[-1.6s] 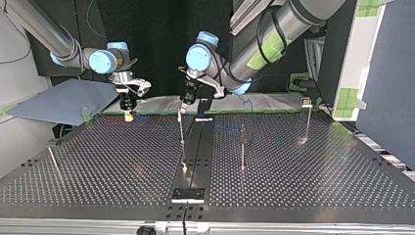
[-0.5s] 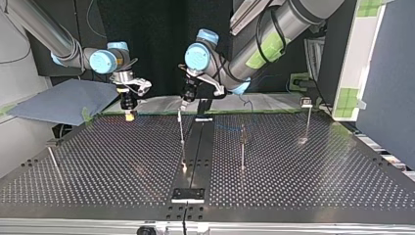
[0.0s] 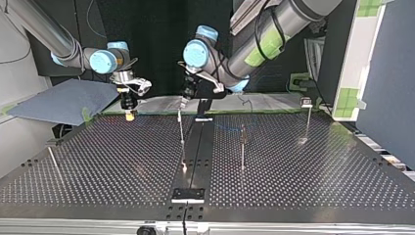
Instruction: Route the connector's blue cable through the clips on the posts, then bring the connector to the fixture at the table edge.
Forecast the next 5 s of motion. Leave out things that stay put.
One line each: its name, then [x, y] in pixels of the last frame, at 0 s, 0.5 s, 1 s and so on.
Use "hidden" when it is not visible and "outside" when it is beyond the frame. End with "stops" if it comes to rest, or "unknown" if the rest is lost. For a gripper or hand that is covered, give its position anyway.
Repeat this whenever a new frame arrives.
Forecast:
blue cable: [228, 128] [228, 128] [228, 128] [228, 128] [228, 128] [228, 128] [228, 128] [227, 128] [218, 127] [206, 124] [194, 120]
small cable connector: [132, 117] [132, 117] [132, 117] [133, 117] [133, 117] [134, 117] [134, 117] [131, 118] [115, 124] [93, 132] [69, 134]
robot's left gripper: [185, 103] [188, 102] [190, 100] [196, 96] [211, 91] [223, 77] [229, 61] [235, 49] [242, 39] stops
robot's right gripper: [132, 115] [132, 115] [131, 115] [132, 115] [133, 115] [133, 115] [133, 115] [131, 116] [114, 122] [91, 132] [67, 131]

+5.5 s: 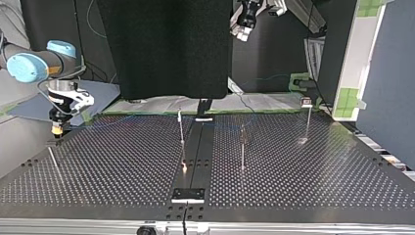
small cable connector: [61, 131] [50, 133] [47, 134] [52, 137] [55, 139] stops
robot's right gripper: [60, 128] [50, 131] [48, 132] [53, 136] [54, 136] [54, 138] [54, 139] [56, 140] stops

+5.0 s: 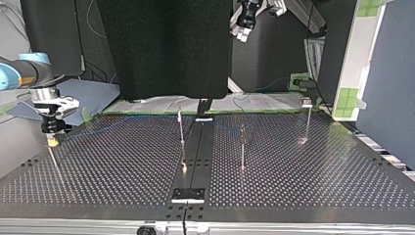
small cable connector: [57, 141] [60, 140] [62, 139] [69, 134] stops

